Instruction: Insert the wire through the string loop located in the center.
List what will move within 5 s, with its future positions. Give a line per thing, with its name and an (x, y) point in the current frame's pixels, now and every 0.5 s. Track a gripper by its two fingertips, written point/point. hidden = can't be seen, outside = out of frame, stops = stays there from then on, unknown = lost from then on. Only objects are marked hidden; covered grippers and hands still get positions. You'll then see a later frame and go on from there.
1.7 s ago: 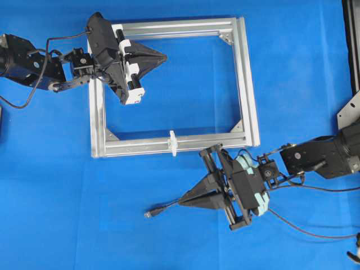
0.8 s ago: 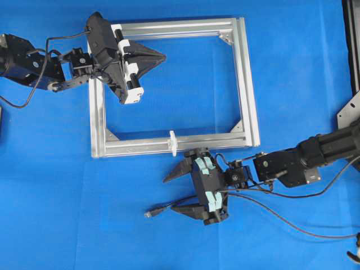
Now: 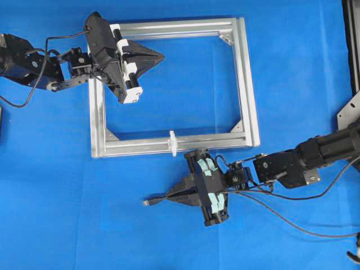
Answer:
black wire with USB plug: (254, 200) (255, 200) (259, 197) (260, 197) (260, 197) (264, 194) (274, 187) (275, 172) (274, 158) (273, 153) (273, 153)
robot's right gripper: (170, 199)/(170, 198) (171, 200)/(171, 199) (176, 199)/(175, 198) (177, 199)/(177, 198) (177, 199)/(177, 198) (186, 196)/(186, 195) (209, 189)/(208, 188) (205, 173)/(205, 172) (202, 142)/(202, 141) stops

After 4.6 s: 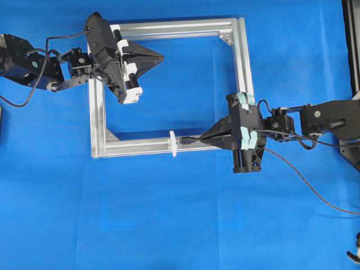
black wire with USB plug: (273, 153) (273, 153) (273, 153) (273, 153) (271, 153) (262, 157) (257, 160) stops
robot's left gripper: (159, 61)/(160, 63) (159, 60)/(160, 63) (159, 61)/(160, 63) (159, 60)/(160, 63) (160, 61)/(160, 64) (162, 61)/(163, 63) (162, 61)/(163, 63) (162, 61)/(163, 63) (162, 80)/(163, 83) (154, 131)/(154, 134) (153, 139)/(153, 142)
robot's right gripper: (202, 141)/(202, 140) (202, 141)/(202, 140) (202, 141)/(202, 140) (202, 141)/(202, 140) (198, 141)/(198, 140) (183, 143)/(183, 142) (173, 145)/(173, 144) stops

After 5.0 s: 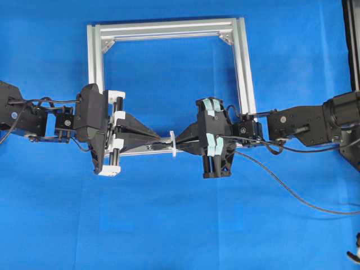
robot's left gripper: (153, 139)/(153, 142) (153, 138)/(152, 144) (153, 122)/(150, 161) (152, 124)/(149, 163) (155, 130)/(152, 167) (156, 130)/(153, 167) (156, 130)/(153, 167) (156, 131)/(153, 167) (155, 146)/(155, 152) stops
robot's right gripper: (173, 146)/(173, 145) (173, 146)/(173, 145) (173, 147)/(173, 146) (173, 147)/(173, 146) (173, 147)/(173, 146) (173, 147)/(173, 146) (173, 147)/(173, 146) (173, 147)/(173, 146) (173, 147)/(173, 146) (174, 148)/(174, 147) (177, 165)/(177, 130)

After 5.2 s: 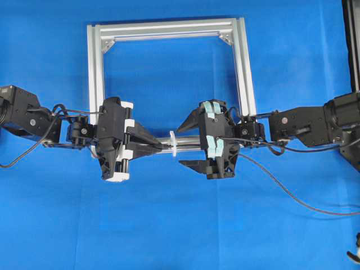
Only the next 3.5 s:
black wire with USB plug: (256, 163) (239, 171) (224, 178) (214, 176) (214, 176) (219, 181) stops
robot's left gripper: (155, 146)/(155, 152) (141, 145)/(141, 151) (99, 142)/(99, 148) (79, 139)/(79, 145) (78, 139)/(77, 145) (80, 123)/(75, 159) (81, 123)/(76, 159) (89, 122)/(84, 160)

